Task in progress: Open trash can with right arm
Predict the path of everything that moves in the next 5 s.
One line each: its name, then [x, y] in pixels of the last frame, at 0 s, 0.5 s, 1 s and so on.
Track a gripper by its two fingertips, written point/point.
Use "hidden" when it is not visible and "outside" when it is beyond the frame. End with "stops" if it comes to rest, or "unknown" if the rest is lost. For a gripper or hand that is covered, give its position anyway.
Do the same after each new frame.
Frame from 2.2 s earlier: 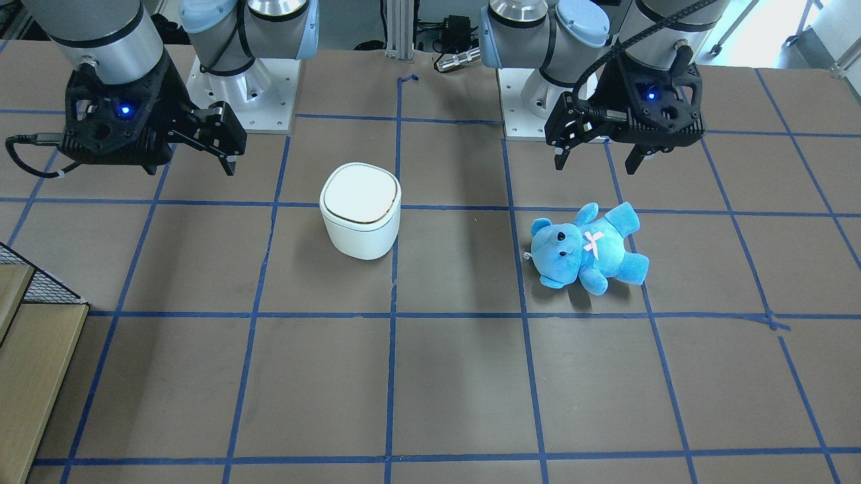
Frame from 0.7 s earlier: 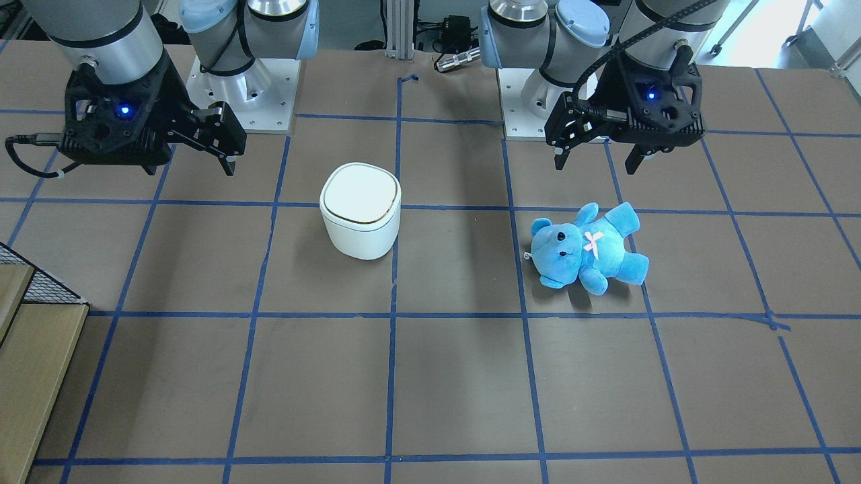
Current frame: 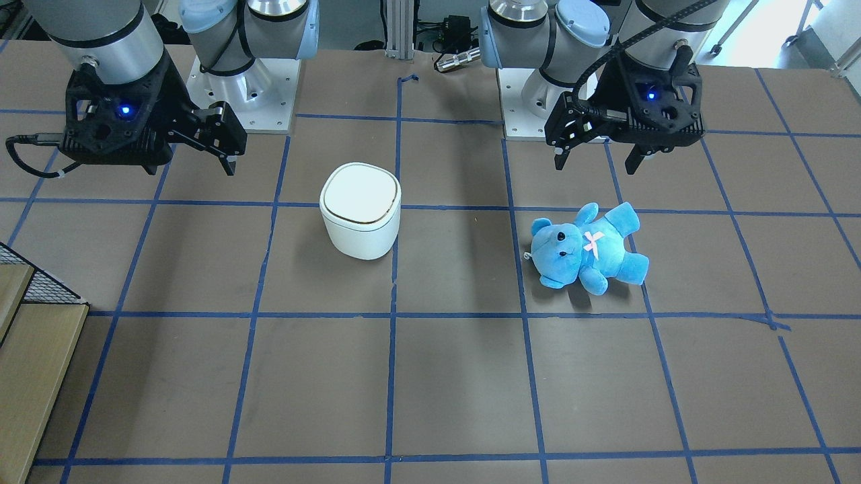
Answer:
robot's right gripper: [228, 170]/[156, 168] [230, 170]/[159, 167] [234, 170]/[164, 166] [237, 170]/[167, 164] [312, 167]/[249, 157] [341, 164]/[330, 162] [355, 165]/[355, 165] [353, 168]/[353, 168] [350, 174]/[350, 174] [347, 181]/[347, 181] [343, 186]/[343, 186]

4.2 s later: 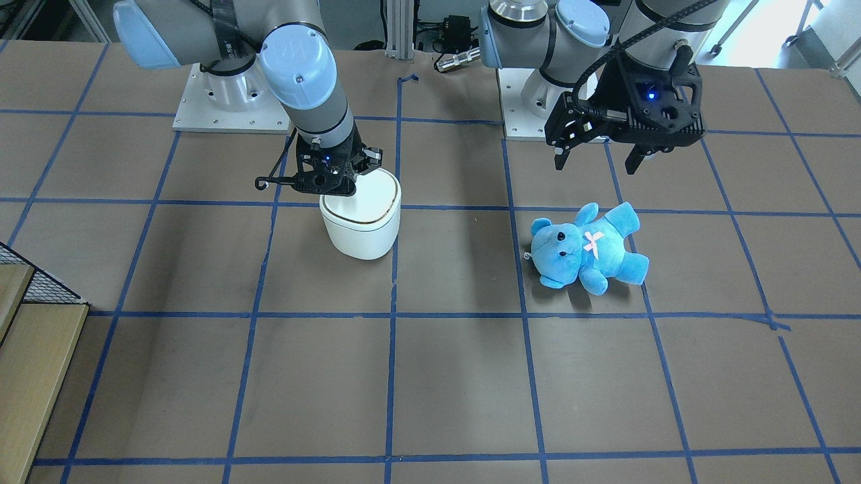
robot's right gripper: [350, 178]/[350, 178] [345, 184]/[345, 184] [343, 185]/[343, 185] [342, 175]/[342, 175] [318, 164]/[318, 164] [251, 166]/[251, 166] [205, 172]/[205, 172] [180, 176]/[180, 176] [202, 178]/[202, 178] [212, 163]/[212, 163] [217, 164]/[202, 163]

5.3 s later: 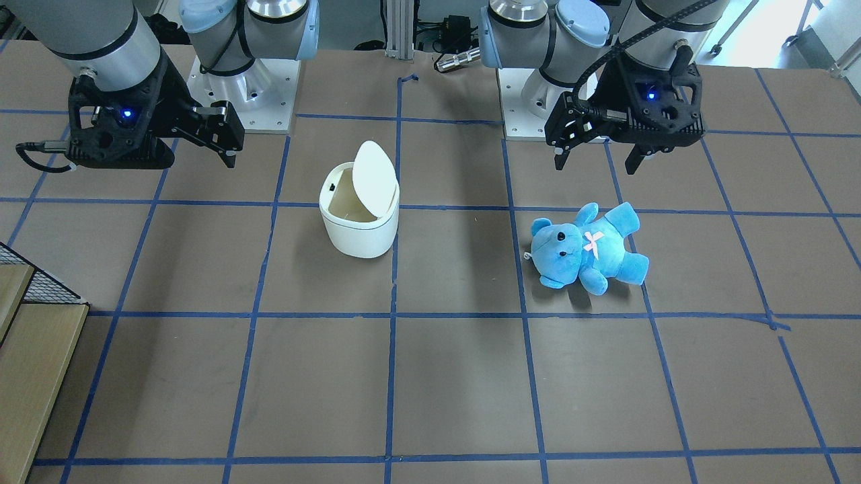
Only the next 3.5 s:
robot's right gripper: [227, 162]/[174, 161] [215, 167]/[142, 162] [216, 179]/[141, 175] [226, 178]/[154, 176] [230, 170]/[160, 168] [231, 166]/[161, 163] [226, 167]/[156, 163] [224, 167]/[153, 163]

